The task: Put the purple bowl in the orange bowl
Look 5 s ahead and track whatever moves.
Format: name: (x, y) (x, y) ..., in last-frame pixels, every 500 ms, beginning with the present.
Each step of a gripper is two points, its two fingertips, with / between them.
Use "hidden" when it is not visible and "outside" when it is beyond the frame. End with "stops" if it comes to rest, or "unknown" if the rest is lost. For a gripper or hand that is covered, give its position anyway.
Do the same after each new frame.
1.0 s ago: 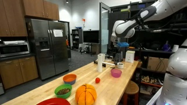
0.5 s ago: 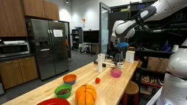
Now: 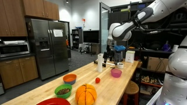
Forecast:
translucent purple bowl: (116, 73) (116, 73) (116, 73) (116, 73) (116, 73) (116, 73) (116, 73) (116, 73) (115, 73) (111, 73) (107, 72)
gripper: (110, 61)/(105, 63) (110, 66)/(105, 68) (112, 68)/(107, 72) (114, 68)/(109, 71) (114, 68)/(109, 71) (115, 70)/(110, 73) (115, 72)/(111, 74) (114, 74)/(112, 75) (112, 74)/(112, 74) (109, 74)/(109, 74) (105, 73)/(105, 73)

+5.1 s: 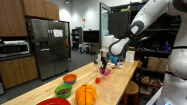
translucent purple bowl: (105, 71) (98, 70) (91, 72) (85, 73) (79, 73) (73, 73) (72, 74) (70, 75) (70, 77) stops
gripper: (103, 73)/(103, 73) (97, 72)/(97, 72) (91, 74)/(91, 75) (86, 75)/(86, 76) (81, 76)/(81, 76) (75, 75)/(76, 76) (72, 75)/(72, 75) (72, 77)/(72, 77) (72, 77)/(73, 79) (71, 74)/(73, 79) (74, 69)/(74, 75)

